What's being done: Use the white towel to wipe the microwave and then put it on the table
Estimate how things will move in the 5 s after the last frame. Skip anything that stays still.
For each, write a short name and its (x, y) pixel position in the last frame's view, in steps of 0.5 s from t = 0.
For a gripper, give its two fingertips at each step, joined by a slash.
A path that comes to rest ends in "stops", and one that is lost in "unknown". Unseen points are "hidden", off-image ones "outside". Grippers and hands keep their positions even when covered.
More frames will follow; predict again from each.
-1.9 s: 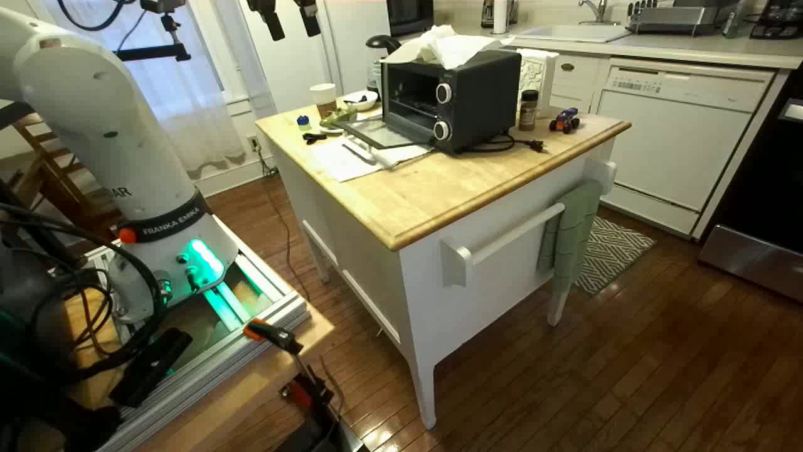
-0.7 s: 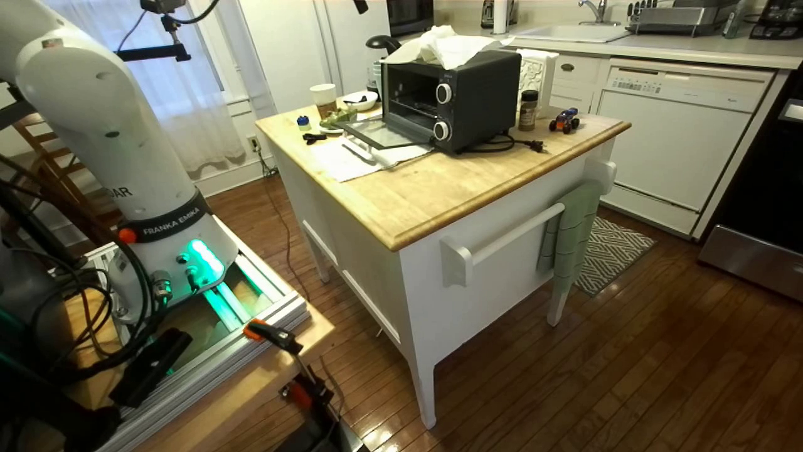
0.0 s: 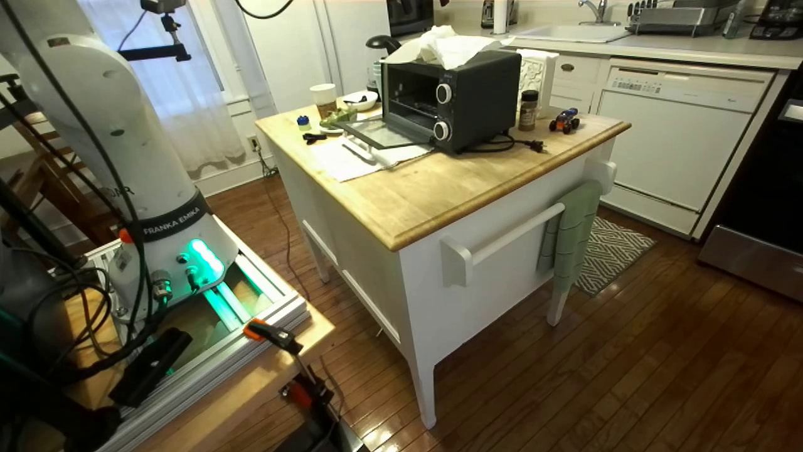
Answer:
white paper towel: (444, 49) (444, 49) (444, 49) (446, 49) (449, 49) (444, 43) (438, 38) (423, 38) (408, 40) (394, 30) (411, 8)
gripper: (444, 3)/(411, 12) (455, 18)/(426, 25) (456, 20)/(428, 26) (462, 41)/(439, 43) (452, 58)/(443, 57) (439, 56)/(439, 56) (429, 52)/(428, 52) (415, 49)/(415, 49) (403, 51)/(402, 51) (397, 33)/(396, 33) (418, 4)/(417, 4)

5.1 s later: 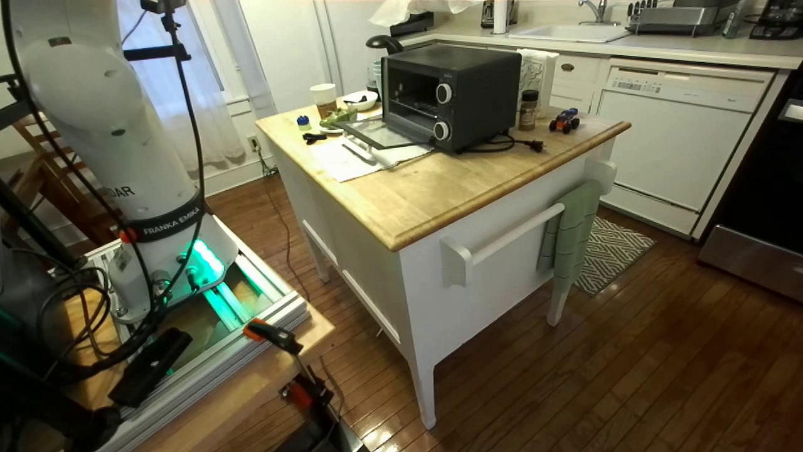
white paper towel: (414, 5) (446, 27) (462, 40) (452, 39) (427, 39) (400, 41) (389, 32) (380, 23) (374, 33) (378, 51) (393, 86)
gripper: (423, 5)/(422, 5) (453, 36)/(453, 36) (454, 52)/(454, 51) (438, 51)/(437, 51) (418, 49)/(417, 49) (393, 50)/(392, 50) (391, 36)/(391, 36) (376, 23)/(376, 23) (369, 35)/(369, 34) (363, 50)/(363, 49) (372, 84)/(372, 84)

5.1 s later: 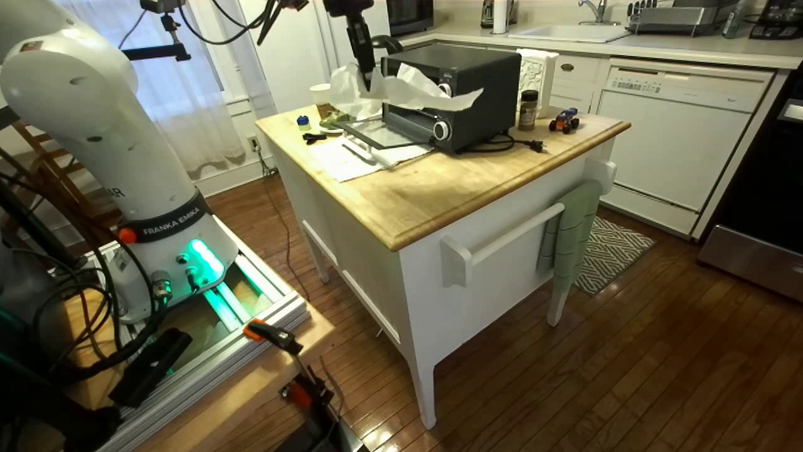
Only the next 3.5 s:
white paper towel: (395, 90) (398, 99) (414, 119) (438, 145) (448, 158) (448, 169) stops
gripper: (374, 91)/(374, 91) (376, 99)/(376, 99) (391, 129)/(391, 129) (417, 156)/(417, 155) (425, 157)/(424, 157) (429, 164)/(422, 157) (419, 149)/(403, 135) (379, 90)/(361, 85)

